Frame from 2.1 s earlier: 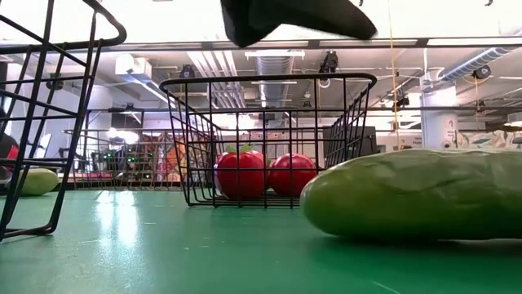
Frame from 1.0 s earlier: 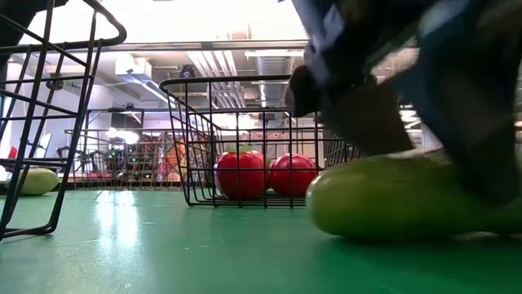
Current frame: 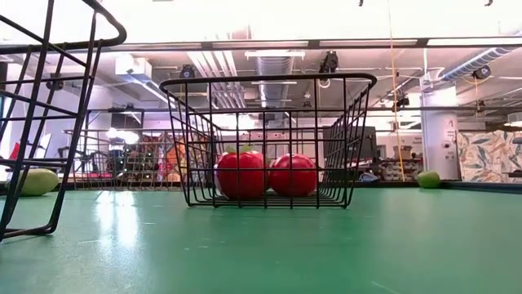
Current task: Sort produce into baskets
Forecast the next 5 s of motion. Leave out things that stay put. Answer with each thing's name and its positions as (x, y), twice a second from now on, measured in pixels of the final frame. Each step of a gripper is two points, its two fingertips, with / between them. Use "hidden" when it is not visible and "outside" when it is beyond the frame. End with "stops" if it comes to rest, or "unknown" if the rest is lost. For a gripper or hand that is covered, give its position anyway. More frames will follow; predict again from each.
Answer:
round green fruit: hidden hidden hidden hidden hidden hidden hidden hidden (372, 125) (377, 156) (406, 159)
robot's left gripper: outside outside outside outside outside outside outside outside (241, 63)/(243, 49) (281, 83)/(288, 71) (329, 70)/(337, 58)
robot's right gripper: outside outside outside outside outside outside outside (464, 96)/(464, 98) (360, 136)/(374, 142) (360, 164)/(367, 169) (408, 163)/(407, 169)

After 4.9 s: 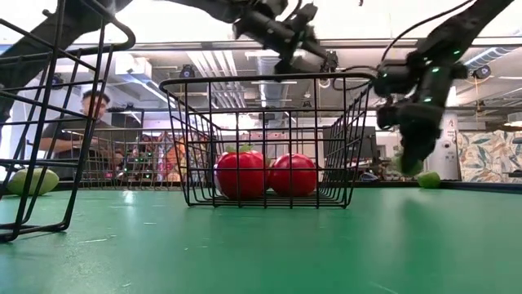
round green fruit: (407, 163) (401, 142) (373, 154) (314, 154) hidden hidden hidden hidden hidden hidden hidden
robot's left gripper: (322, 73)/(329, 61) (319, 55)/(326, 42) (296, 52)/(301, 43) (266, 93)/(270, 88) (260, 102)/(264, 97) (264, 105)/(271, 99) (276, 130)/(291, 122) (272, 167)/(293, 160) (279, 177)/(304, 168) (278, 188)/(303, 181) (282, 186)/(298, 181)
robot's right gripper: (403, 166)/(403, 171) (396, 139)/(392, 146) (363, 158)/(371, 161) (301, 158)/(313, 165) (287, 178)/(300, 186) (282, 161)/(304, 175) (326, 109)/(345, 116) (366, 46)/(385, 57) (375, 54)/(395, 63) (371, 60)/(390, 68) (367, 66)/(386, 73)

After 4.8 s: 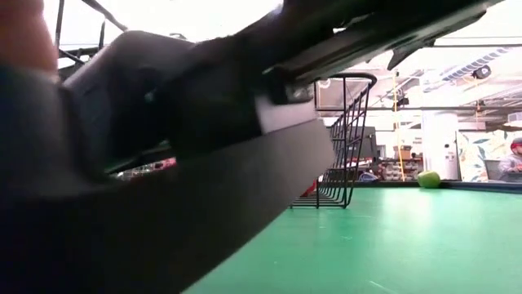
round green fruit: hidden hidden (245, 116) (171, 74) (146, 136) (147, 149) (151, 154) (153, 165) (147, 179) stops
robot's left gripper: (279, 188)/(300, 182) (279, 180)/(292, 178) (252, 108)/(263, 107) (166, 81)/(176, 83) (142, 147)/(154, 149) (142, 154)/(155, 156) (141, 161)/(154, 160) (141, 163)/(157, 164) (150, 125)/(166, 123) (199, 65)/(214, 55) (230, 58)/(246, 47)
robot's right gripper: (368, 65)/(387, 72) (367, 66)/(386, 73) (368, 65)/(387, 72) (365, 60)/(382, 68) (368, 60)/(384, 70) (379, 84)/(398, 93) (361, 80)/(380, 92) (367, 82)/(386, 93) (384, 137)/(404, 134) (411, 178)/(423, 169) (422, 177)/(425, 169)

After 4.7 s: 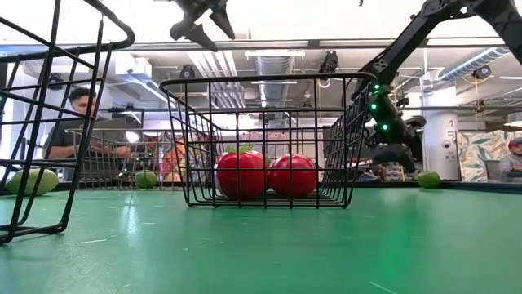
robot's left gripper: (218, 51)/(234, 40) (232, 58)/(248, 48) (229, 61)/(245, 50) (232, 68)/(247, 57) (256, 116)/(273, 108) (274, 127)/(291, 119) (280, 124)/(298, 115) (289, 143)/(314, 132) (293, 171)/(319, 169) (299, 181)/(318, 183) (305, 183)/(318, 186)
robot's right gripper: (416, 174)/(423, 165) (432, 187)/(435, 179) (441, 191)/(442, 185) (389, 181)/(397, 180) (301, 172)/(311, 178) (297, 171)/(309, 180) (307, 147)/(320, 154) (366, 80)/(384, 84) (402, 46)/(425, 55) (397, 58)/(420, 64) (385, 68)/(407, 73)

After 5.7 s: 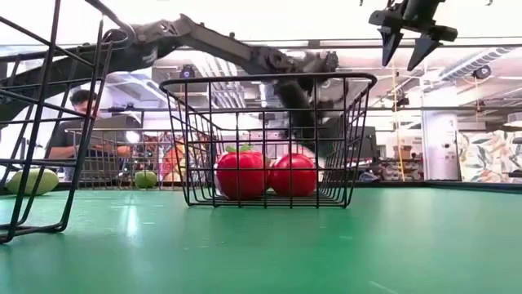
round green fruit: (321, 152) (287, 93) (200, 93) (157, 147) (161, 151) (162, 168) (171, 178) (179, 179) (184, 180) stops
robot's left gripper: (322, 157)/(330, 158) (287, 101)/(295, 101) (207, 105)/(214, 106) (153, 151)/(162, 152) (151, 155)/(160, 156) (149, 158)/(157, 158) (130, 131)/(144, 131) (72, 117)/(80, 114) (54, 157)/(58, 164) (55, 159)/(57, 172) (52, 156)/(54, 171)
robot's right gripper: (385, 68)/(407, 73) (389, 61)/(410, 66) (397, 45)/(418, 53) (359, 36)/(378, 49) (331, 16)/(347, 37) (330, 7)/(346, 31) (330, 7)/(346, 31) (329, 8)/(344, 31) (328, 9)/(344, 32) (329, 10)/(345, 32) (329, 14)/(345, 35)

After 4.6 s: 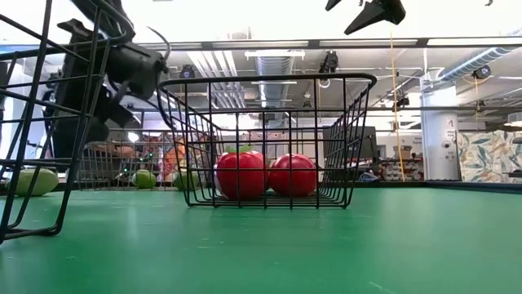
pale green pear: (33, 181) (33, 181) (33, 181) (33, 181) (33, 181) (26, 180) (18, 182) (10, 183) (2, 184) hidden hidden
robot's left gripper: (54, 157)/(59, 171) (50, 154)/(50, 169) (31, 155)/(33, 170) (32, 159)/(32, 160) (39, 170)/(39, 170) (48, 176)/(48, 176) (74, 158)/(74, 158) (27, 145)/(20, 151) (1, 157)/outside outside outside
robot's right gripper: (329, 11)/(345, 33) (329, 14)/(345, 35) (331, 16)/(347, 37) (331, 16)/(347, 37) (331, 17)/(347, 37) (331, 17)/(347, 37) (332, 18)/(348, 38) (332, 19)/(348, 39) (335, 22)/(350, 41) stops

